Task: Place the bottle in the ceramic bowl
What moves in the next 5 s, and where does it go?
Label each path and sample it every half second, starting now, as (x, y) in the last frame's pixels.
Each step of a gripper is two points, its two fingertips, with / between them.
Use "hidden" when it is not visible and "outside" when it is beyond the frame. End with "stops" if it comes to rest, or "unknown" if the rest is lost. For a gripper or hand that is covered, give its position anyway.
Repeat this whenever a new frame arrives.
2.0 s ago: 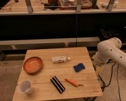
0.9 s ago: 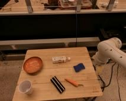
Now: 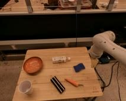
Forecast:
robot's right gripper: (93, 66)/(89, 53) (88, 62)/(84, 50) (84, 60)/(80, 48) (78, 58)/(73, 46) (74, 57)/(69, 46) (70, 57)/(66, 47) (68, 58)/(64, 48) (67, 60)/(63, 51) (67, 62)/(63, 53) (67, 63)/(63, 54) (68, 63)/(64, 54)

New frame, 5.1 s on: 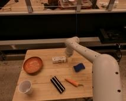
small white plastic bottle: (61, 60) (60, 60) (60, 60) (59, 60) (58, 60) (57, 59) stops
robot's right gripper: (68, 63)/(64, 54) (69, 62)/(66, 55) (69, 59)/(68, 57) (65, 57)/(64, 55) (66, 59)/(63, 54) (65, 58)/(62, 52) (64, 58)/(60, 51) (63, 58)/(58, 50) (65, 59)/(60, 49) (64, 59)/(59, 48) (65, 57)/(61, 49)

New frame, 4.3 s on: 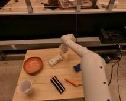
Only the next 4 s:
robot's right gripper: (65, 59)/(59, 49) (66, 58)/(61, 49) (65, 56)/(62, 50) (64, 58)/(59, 50) (62, 60)/(55, 52) (59, 61)/(54, 55) (57, 59)/(55, 58) (56, 58)/(56, 57) (55, 54)/(55, 53)

